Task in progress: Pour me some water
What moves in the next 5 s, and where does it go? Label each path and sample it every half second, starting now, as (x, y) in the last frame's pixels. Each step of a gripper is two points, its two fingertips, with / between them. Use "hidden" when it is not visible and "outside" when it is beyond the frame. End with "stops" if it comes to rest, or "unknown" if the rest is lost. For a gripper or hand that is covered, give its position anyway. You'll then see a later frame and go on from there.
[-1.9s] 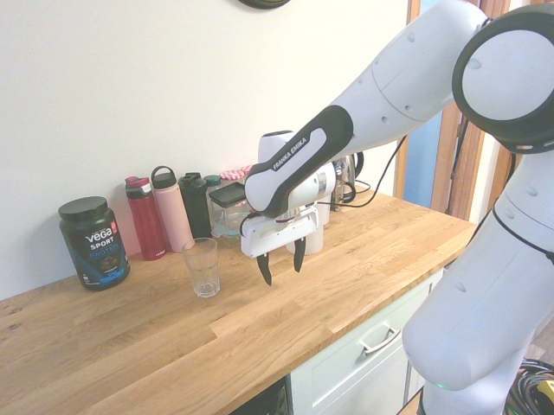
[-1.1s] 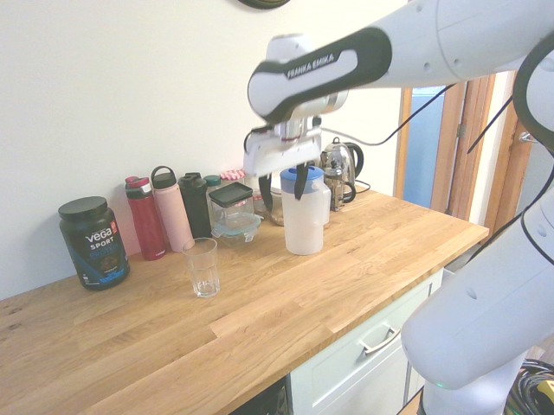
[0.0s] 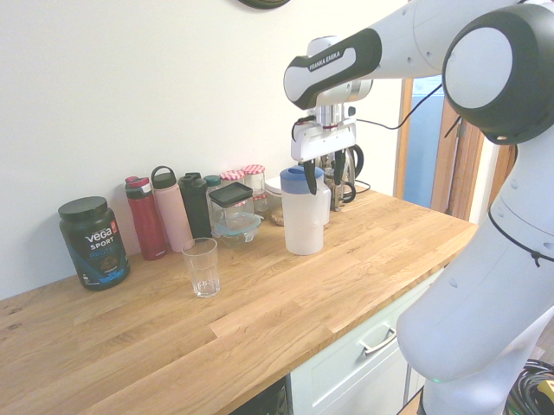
translucent pitcher with blue lid: (304, 211) (304, 211) (304, 211) (303, 210) (302, 206) (297, 185) (283, 190) (260, 198) (248, 213) (241, 224) (243, 226)
robot gripper with black fingers: (314, 195)/(338, 183) (314, 204)/(332, 195) (318, 207)/(332, 198) (318, 204)/(329, 197) (318, 195)/(328, 189) (315, 173)/(324, 168) (306, 173)/(311, 168) (284, 175)/(286, 171) (266, 189)/(267, 185) (253, 202)/(255, 198) (248, 200)/(251, 196)

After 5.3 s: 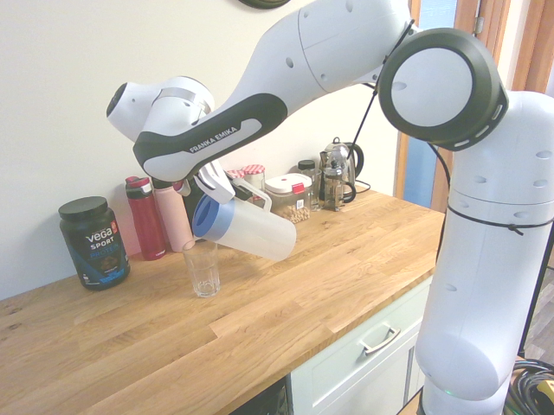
translucent pitcher with blue lid: (244, 227) (251, 226) (246, 214) (250, 187) (270, 191) (289, 196) (306, 197) (314, 199) (310, 207) stops
robot gripper with black fingers: (246, 200)/(248, 195) (248, 200)/(251, 195) (250, 189)/(253, 185) (261, 159)/(266, 154) (285, 168)/(290, 162) (307, 178)/(315, 172) (319, 185)/(330, 178) (324, 189)/(335, 183) (319, 197)/(330, 190) (318, 201)/(329, 195) (312, 203)/(330, 197)

